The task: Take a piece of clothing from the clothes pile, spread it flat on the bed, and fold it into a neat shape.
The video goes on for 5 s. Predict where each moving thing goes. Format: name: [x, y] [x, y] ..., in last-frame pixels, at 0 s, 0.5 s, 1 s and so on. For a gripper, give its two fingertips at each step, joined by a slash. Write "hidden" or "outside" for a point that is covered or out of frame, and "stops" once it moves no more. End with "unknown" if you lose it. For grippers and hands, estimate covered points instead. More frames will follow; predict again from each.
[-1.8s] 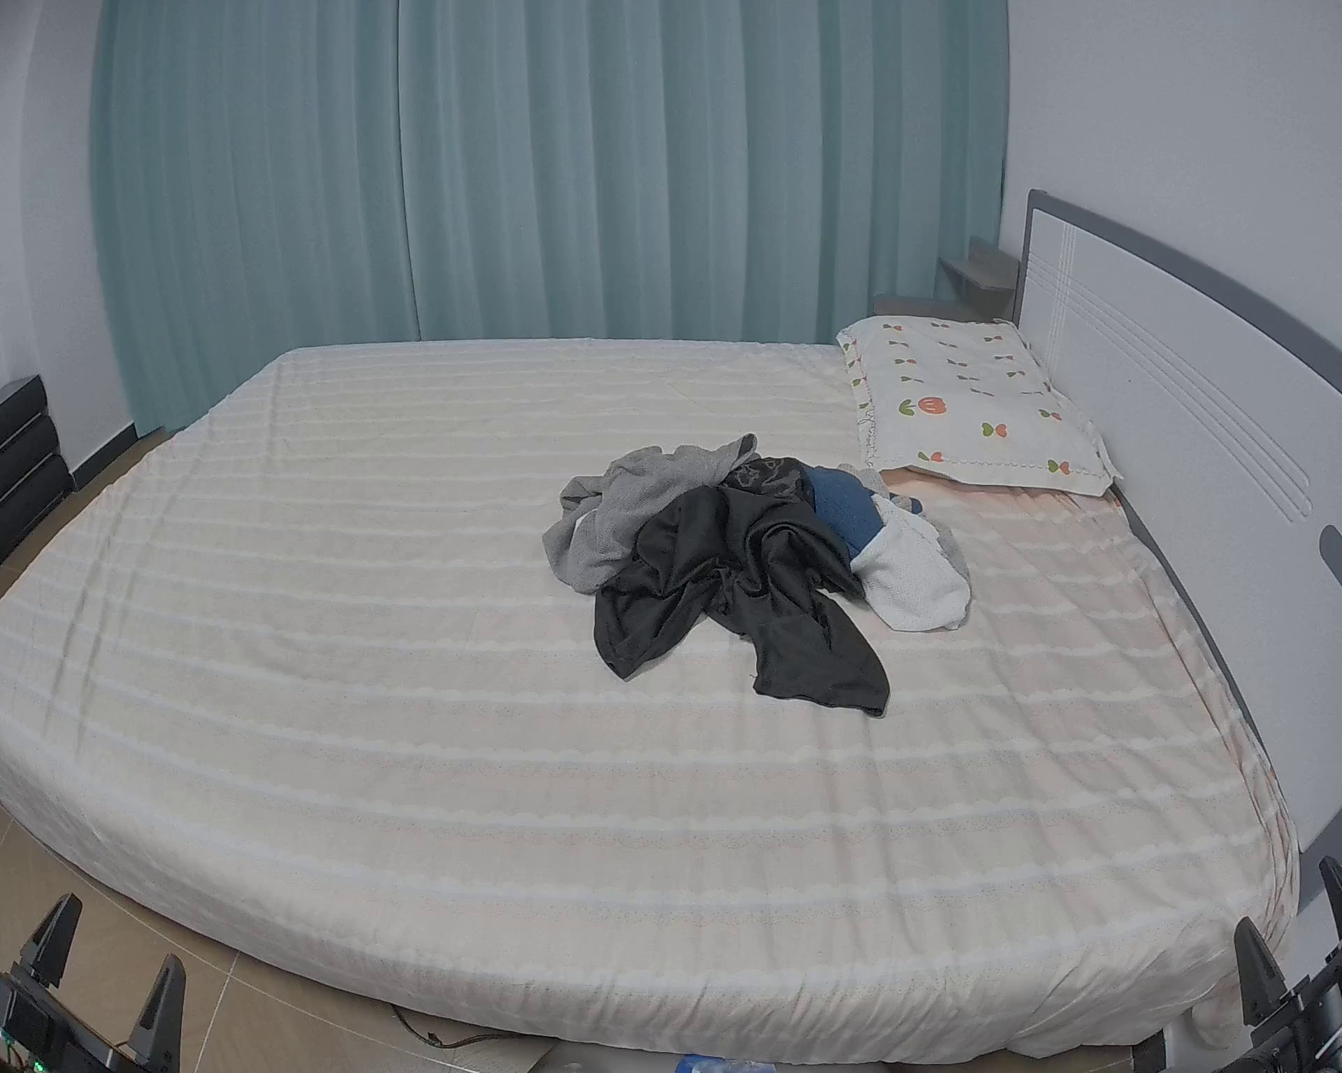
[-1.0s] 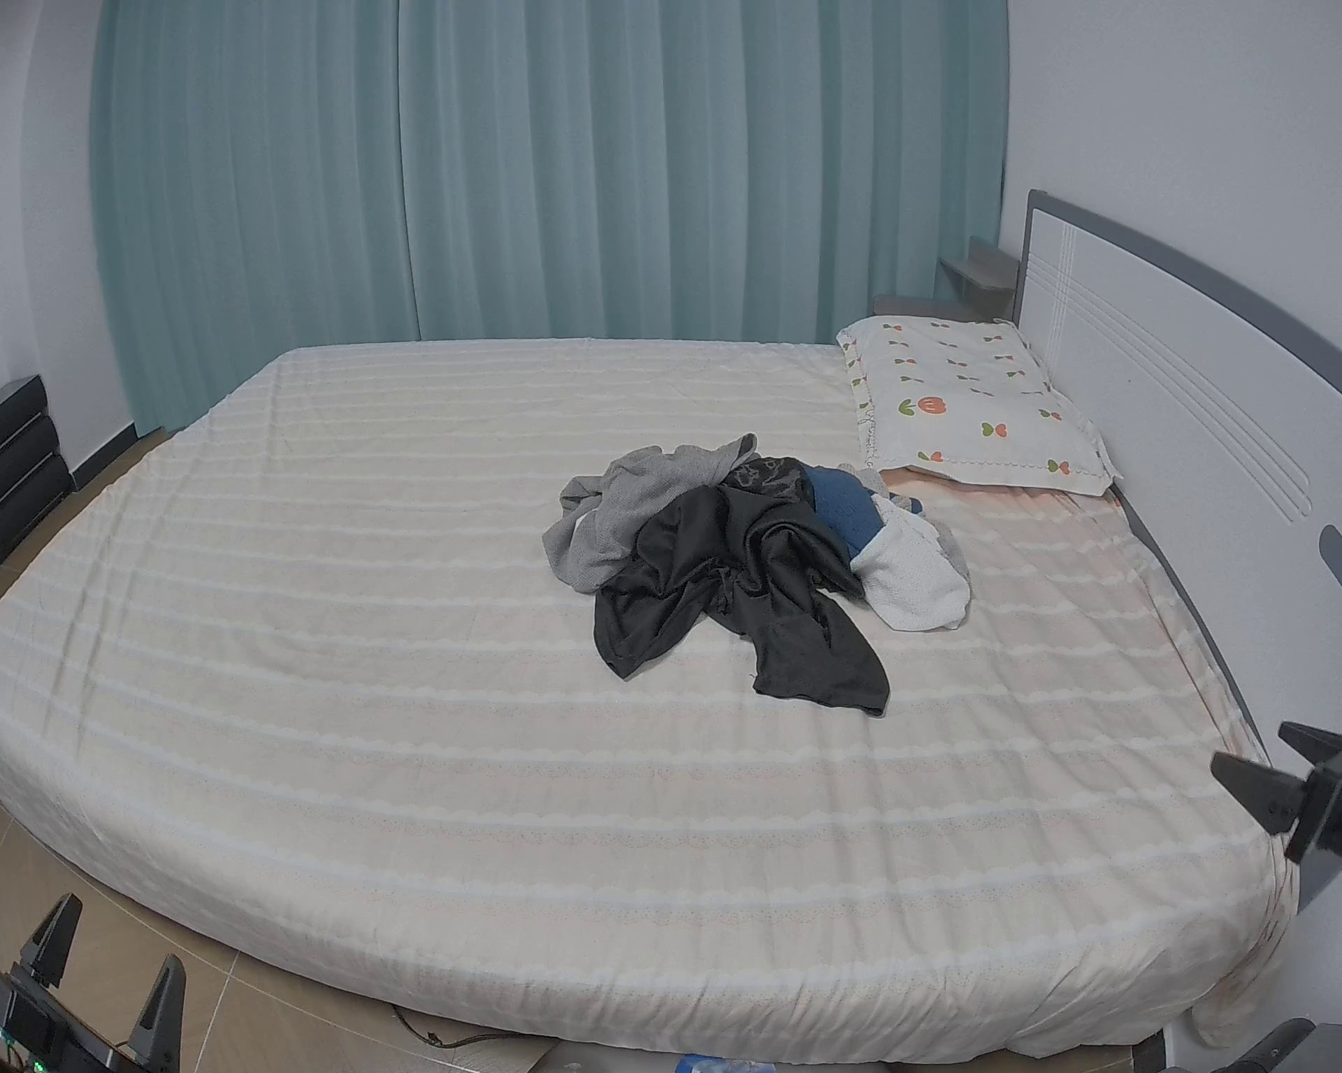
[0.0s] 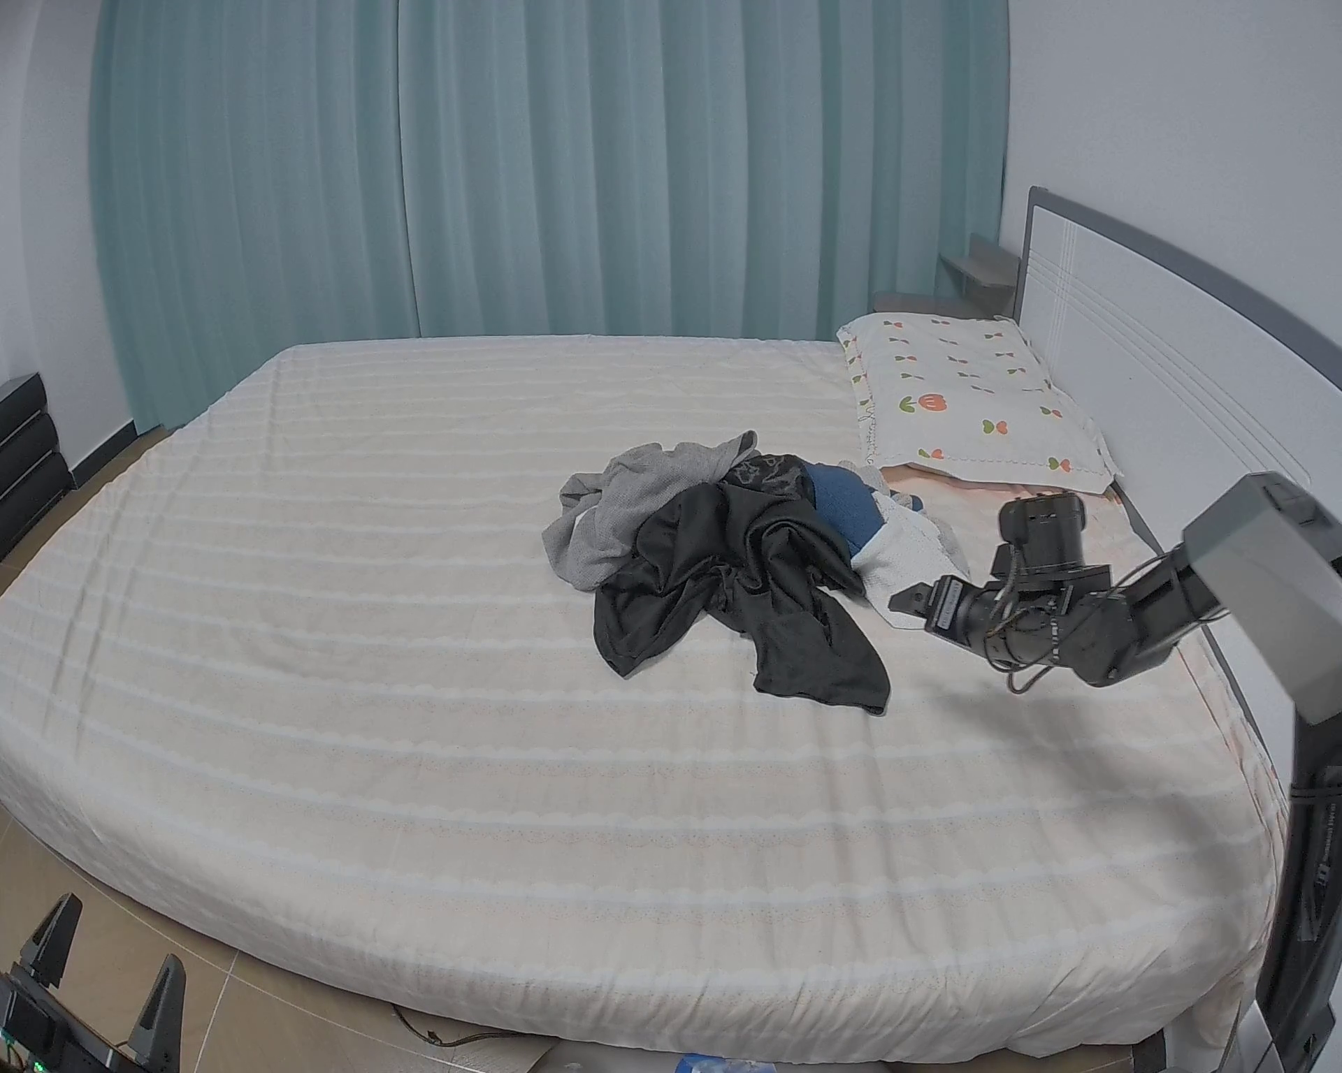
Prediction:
black T-shirt: [738, 589] [737, 587] [736, 585] [740, 593] [745, 604] [808, 628] [845, 647] stops
robot's left gripper: [79, 899]/[175, 958] [79, 899]/[175, 958] [79, 899]/[175, 958] [79, 899]/[175, 958] [79, 899]/[176, 960] [34, 856]/[122, 921] [109, 775]/[200, 845] [322, 778]/[420, 838] [503, 760]/[599, 799] [617, 721]/[706, 750] [667, 715]/[703, 721]
robot's right gripper: [895, 598]/[968, 632] [818, 645]/[883, 684] [843, 669]/[847, 672] [861, 659]/[866, 663] [895, 629]/[899, 633] [973, 457]/[975, 464] [999, 370]/[1001, 378] [995, 369]/[997, 376] [987, 378]/[989, 385] [991, 369]/[993, 376] [986, 363]/[987, 370]

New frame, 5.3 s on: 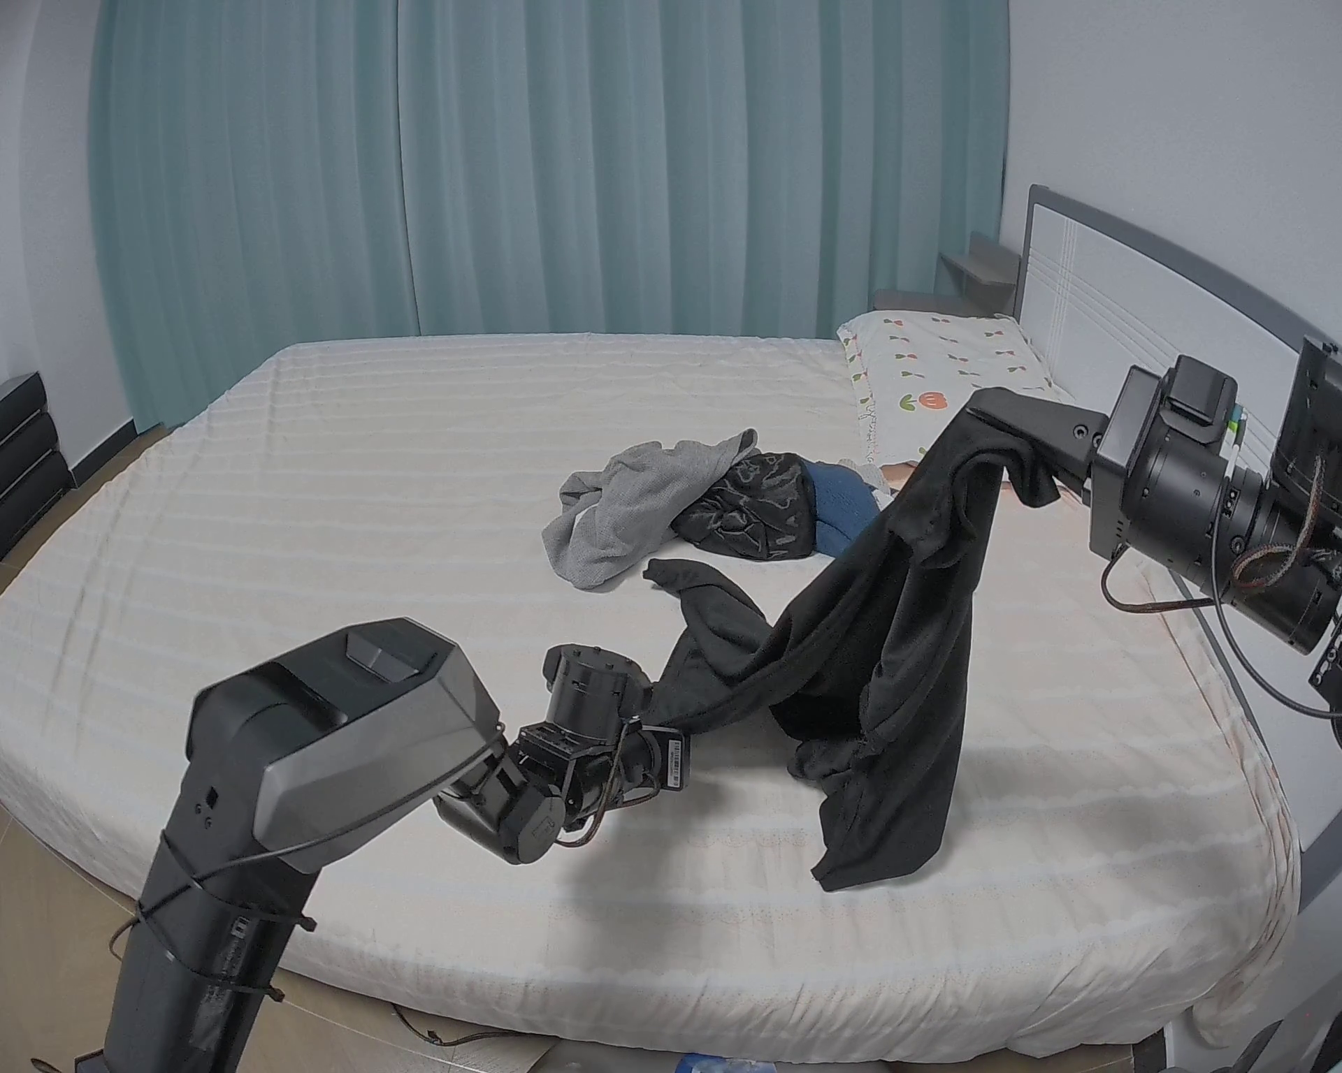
black T-shirt: [849, 658] [828, 627] [807, 595] [791, 701] [775, 719] [762, 704] [766, 704] [780, 702] stops
robot's left gripper: [662, 733]/[668, 734] [609, 634]/[616, 633] [520, 492]/[527, 489] [518, 630]/[524, 626] [523, 688]/[530, 684] [516, 681]/[522, 676] [506, 667]/[512, 663] [492, 651]/[497, 646] [483, 641]/[488, 636] [471, 627]/[476, 622] [461, 617]/[466, 611]
robot's right gripper: [984, 387]/[986, 394] [960, 461]/[964, 466] [996, 269]/[998, 276] [943, 520]/[946, 526] [933, 557]/[937, 562] [926, 566]/[930, 571] [921, 557]/[925, 562] [920, 526]/[924, 531] [923, 511]/[927, 516] [926, 502]/[930, 507] [927, 496]/[931, 501]

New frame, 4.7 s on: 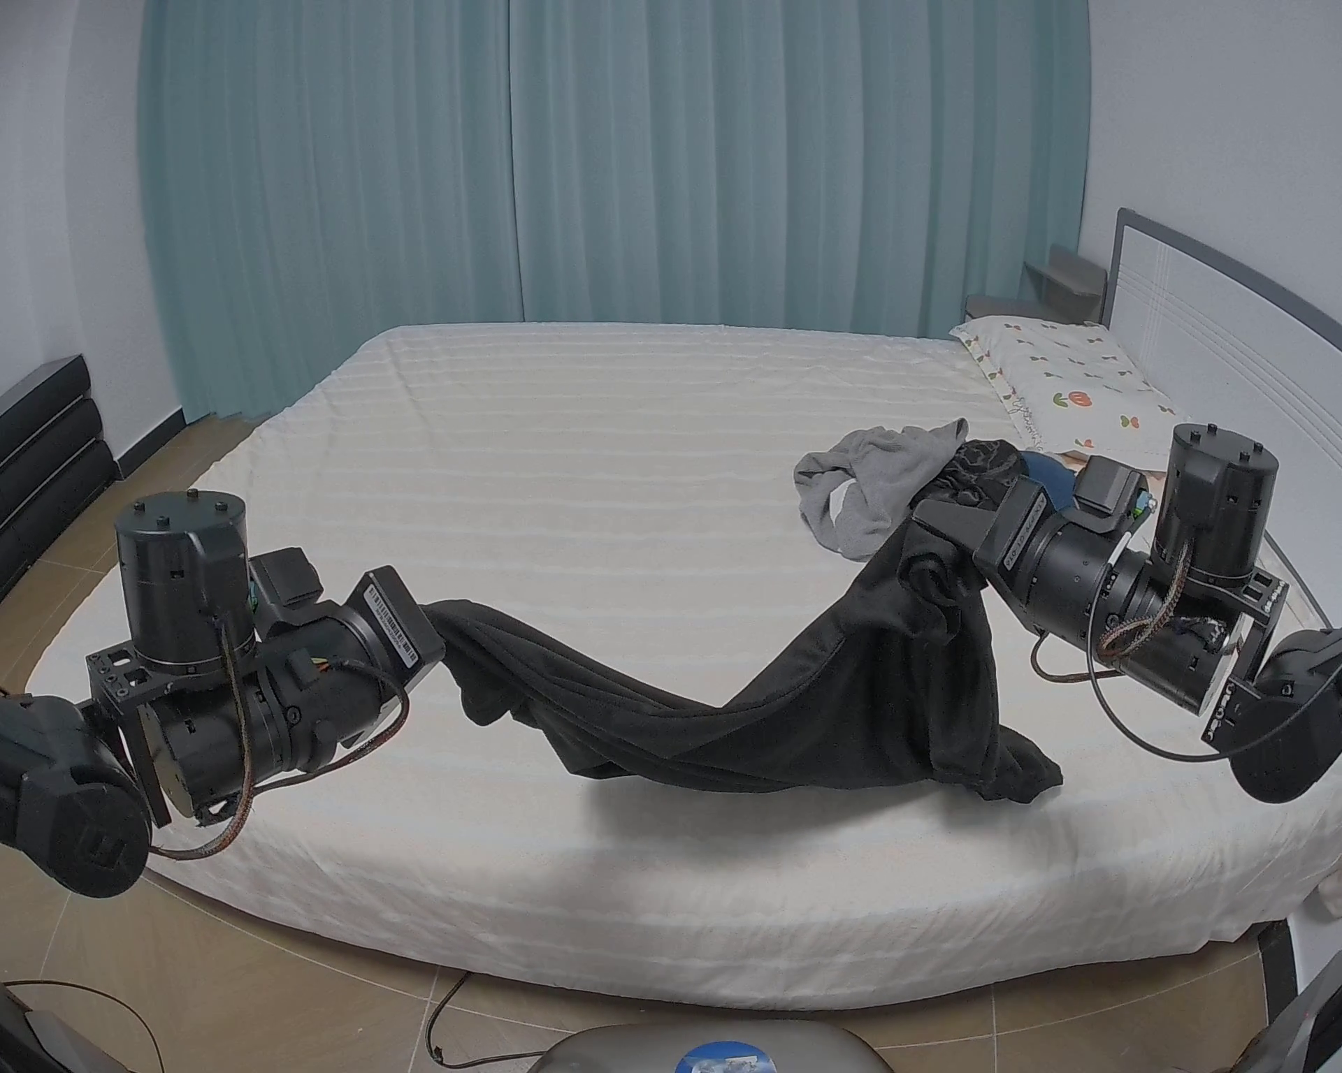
black T-shirt: [793, 698] [784, 698] [787, 703] [782, 702] [776, 687] [835, 622] [754, 643] [731, 676] [725, 688] [724, 707] [725, 730]
robot's left gripper: [465, 621]/[470, 616] [455, 614]/[461, 608] [450, 616]/[455, 611] [433, 648]/[438, 643] [391, 597]/[396, 591] [434, 429]/[440, 421] [532, 446]/[537, 440] [556, 451]/[561, 446] [532, 469]/[537, 464] [535, 506]/[552, 491] [490, 598]/[558, 549]
robot's right gripper: [928, 499]/[932, 504] [929, 494]/[933, 499] [934, 499]/[939, 504] [972, 504]/[976, 510] [1112, 388]/[1114, 395] [1154, 161]/[1157, 170] [1024, 272]/[1028, 278] [962, 393]/[967, 397] [962, 400]/[966, 404] [925, 442]/[934, 450] [901, 491]/[961, 538]

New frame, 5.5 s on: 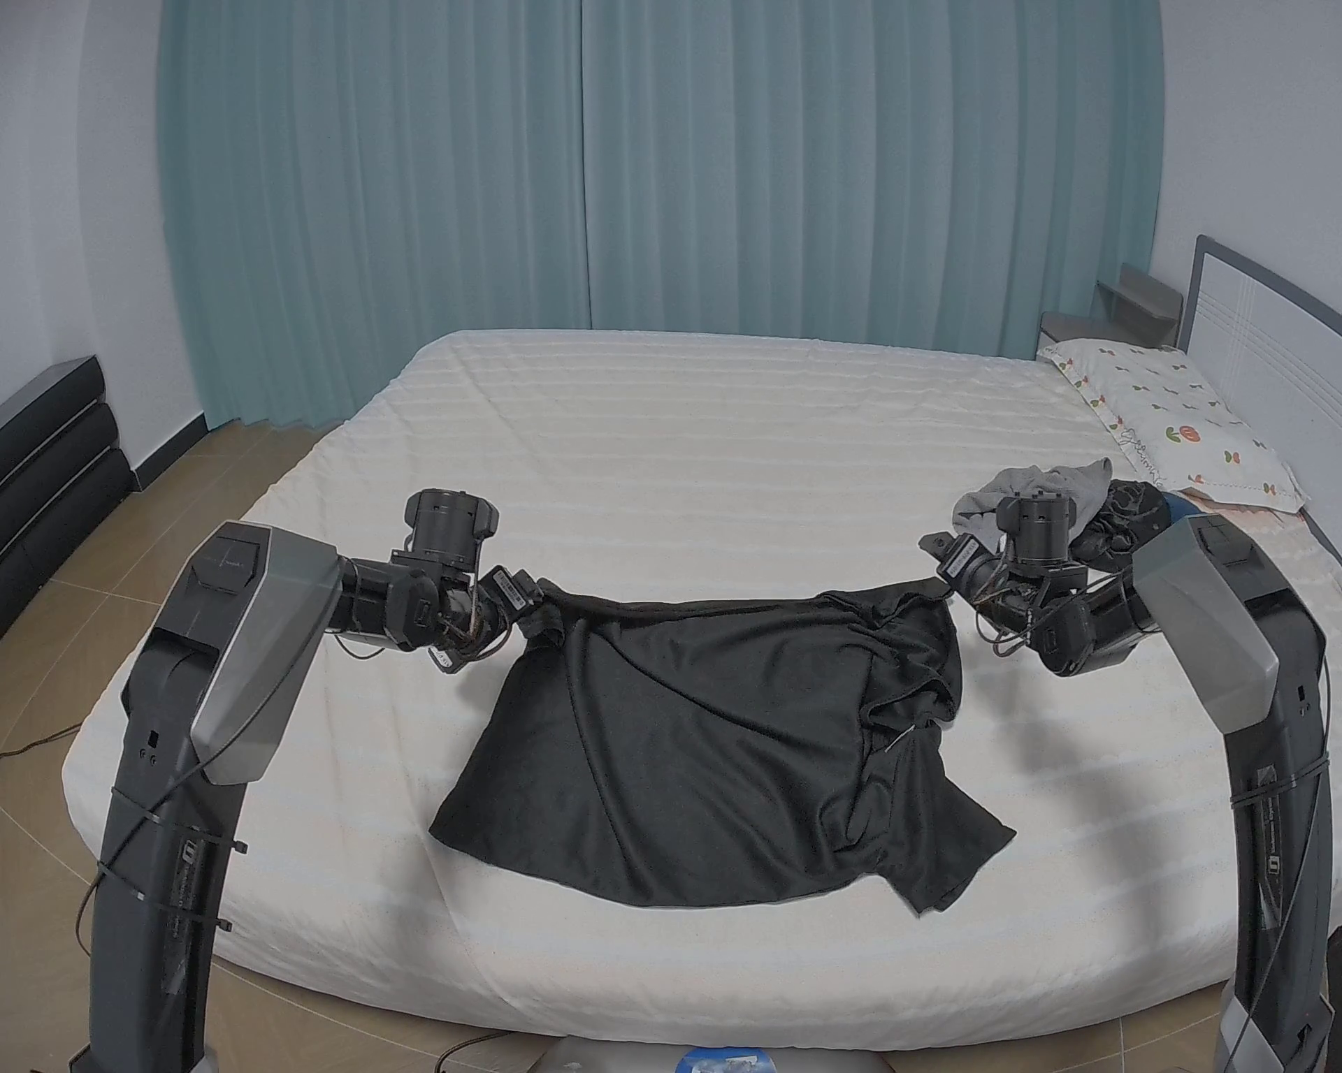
black T-shirt: [725, 752] [725, 752] [725, 752] [729, 744] [731, 739] [730, 741] [731, 736] [732, 718] [723, 690] stops
robot's left gripper: [471, 652]/[535, 598] [447, 681]/[508, 618] [441, 712]/[494, 634] [445, 736]/[493, 656] [449, 750]/[498, 672] [445, 758]/[494, 679] [438, 765]/[489, 684] [443, 804]/[499, 726] [452, 808]/[509, 733] [452, 811]/[508, 738] [442, 795]/[496, 720]
robot's right gripper: [932, 535]/[984, 588] [933, 604]/[985, 658] [912, 641]/[961, 689] [948, 597]/[950, 600] [940, 540]/[956, 560] [937, 583]/[984, 637] [947, 667]/[1005, 725] [948, 710]/[1004, 773] [938, 729]/[989, 794] [916, 738]/[964, 796] [952, 775]/[955, 779]

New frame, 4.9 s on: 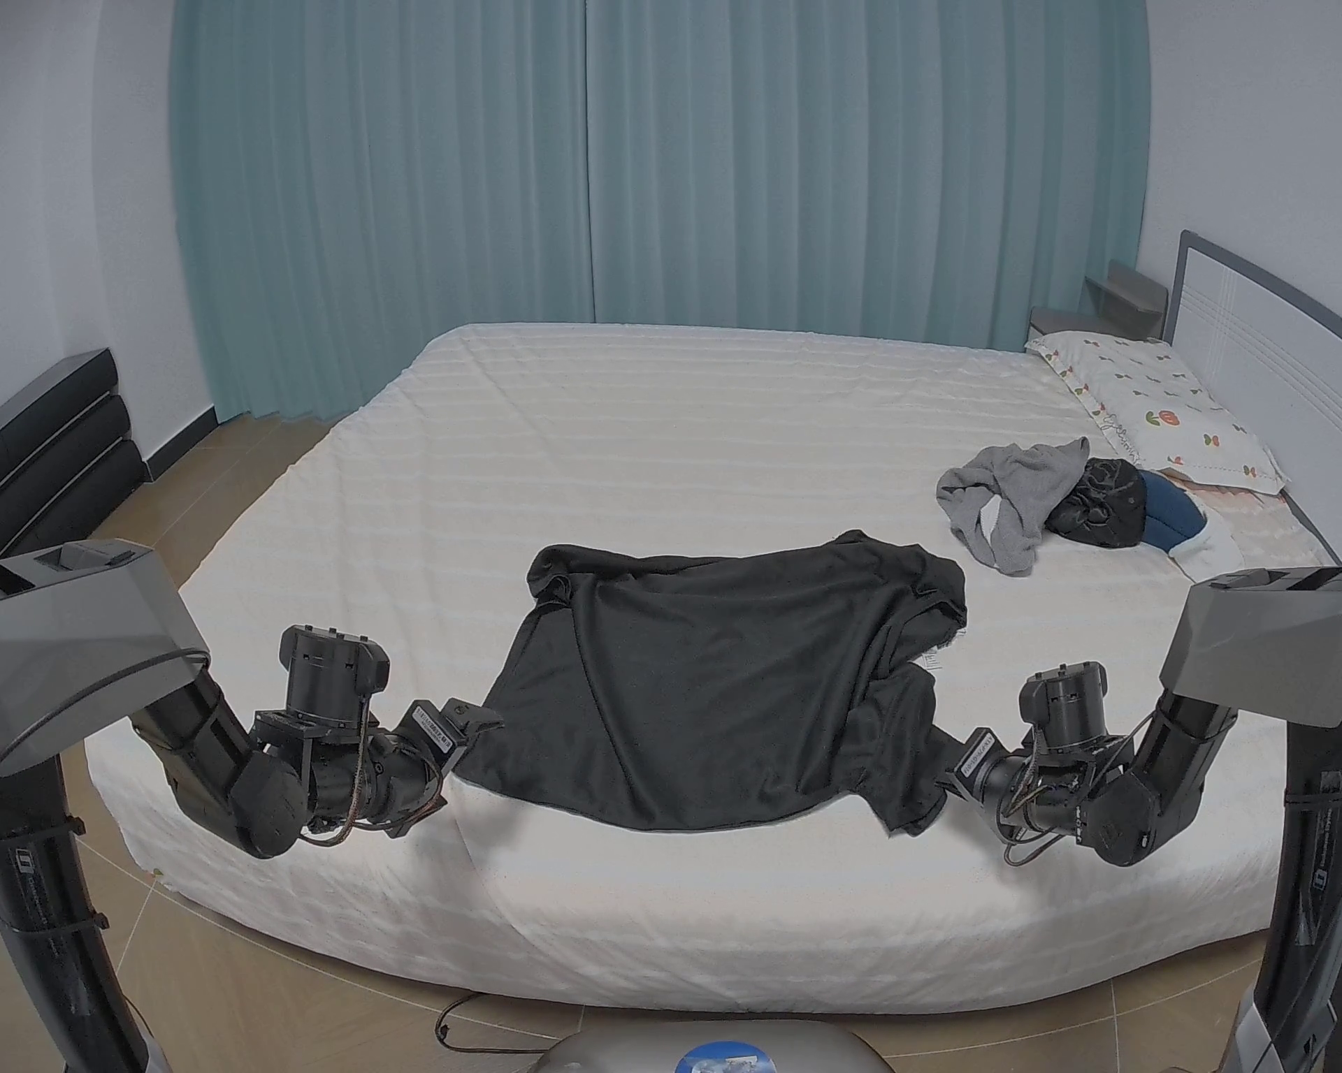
black T-shirt: [723, 690] [727, 690] [731, 691] [734, 692] [733, 694] [730, 710] [740, 731] stops
robot's left gripper: [441, 798]/[496, 723] [458, 790]/[518, 723] [456, 779]/[520, 718] [473, 749]/[491, 733] [457, 785]/[462, 781] [420, 836]/[426, 833] [426, 873]/[432, 872] [381, 873]/[472, 840] [395, 841]/[476, 795] stops
robot's right gripper: [943, 768]/[946, 772] [993, 789]/[996, 792] [995, 788]/[998, 792] [993, 786]/[996, 790] [1004, 786]/[1007, 789] [1037, 824]/[1041, 826] [1039, 875]/[1047, 877] [998, 786]/[1065, 824] [1020, 812]/[1038, 823] [1071, 846]/[1075, 847] [1055, 853]/[1114, 866]

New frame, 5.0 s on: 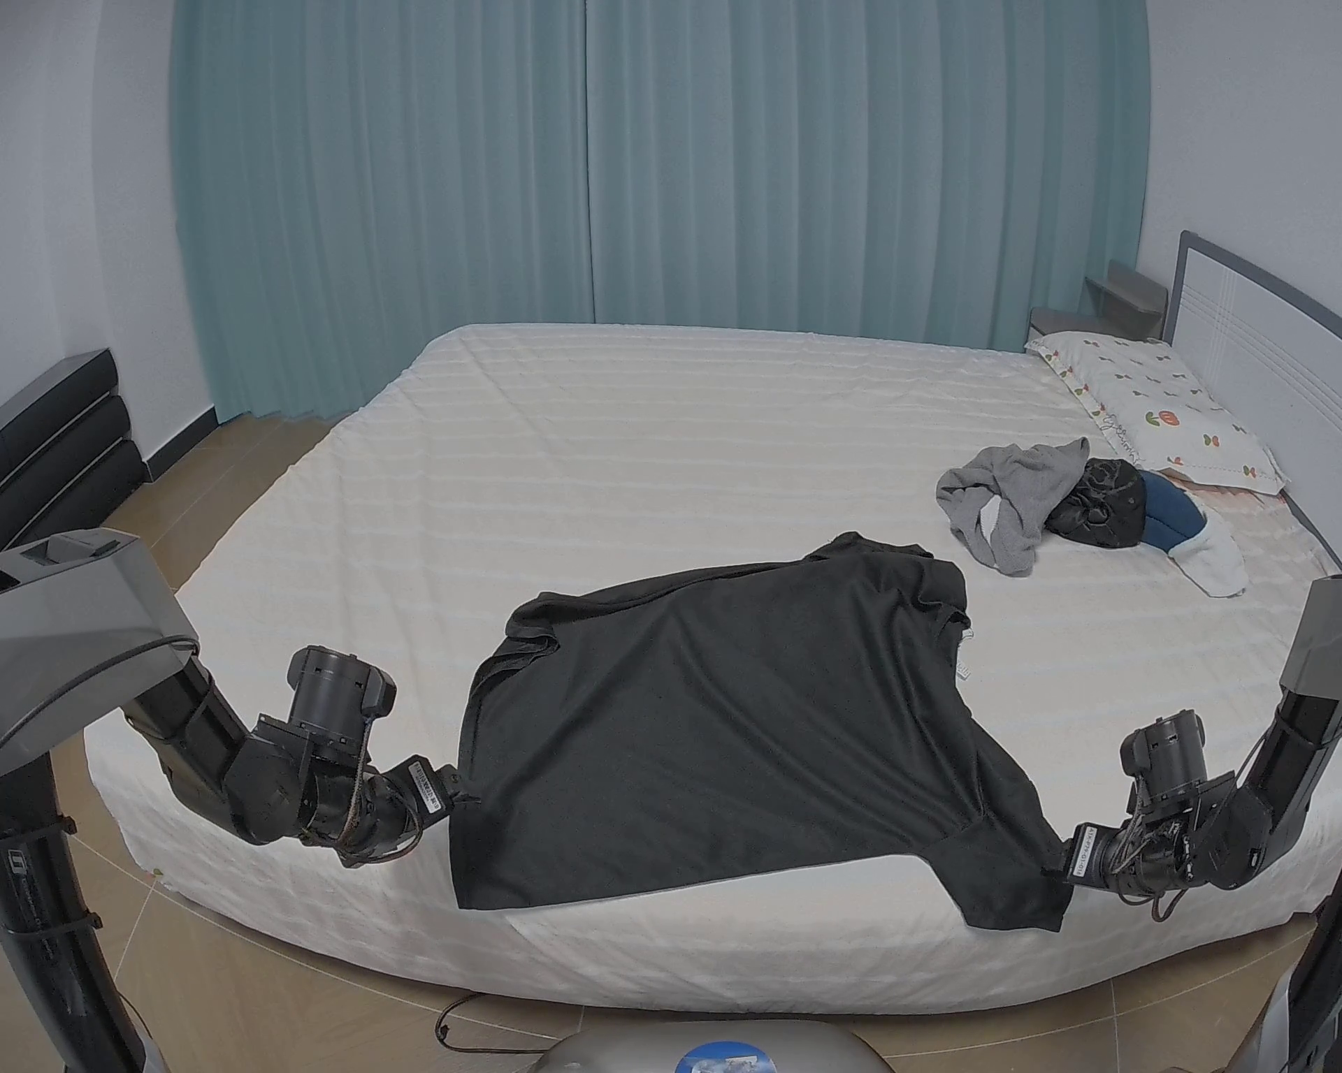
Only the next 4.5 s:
black T-shirt: [749, 738] [749, 755] [750, 772] [751, 786] [751, 786] [751, 786] [748, 783] [732, 770] [717, 757] [705, 746]
robot's left gripper: [395, 843]/[475, 797] [398, 828]/[476, 778] [403, 830]/[481, 779] [418, 781]/[494, 727] [464, 687]/[540, 643] [476, 688]/[553, 654] [493, 632]/[497, 630] [470, 555]/[474, 553] [447, 524]/[451, 522] [406, 519]/[410, 517]
robot's right gripper: [1055, 853]/[1114, 866] [1030, 789]/[1099, 828] [1028, 761]/[1093, 808] [1017, 762]/[1082, 810] [1006, 755]/[1068, 807] [1004, 748]/[1066, 801] [999, 753]/[1062, 805] [998, 753]/[1061, 805] [999, 734]/[1057, 791] [998, 742]/[1056, 798]

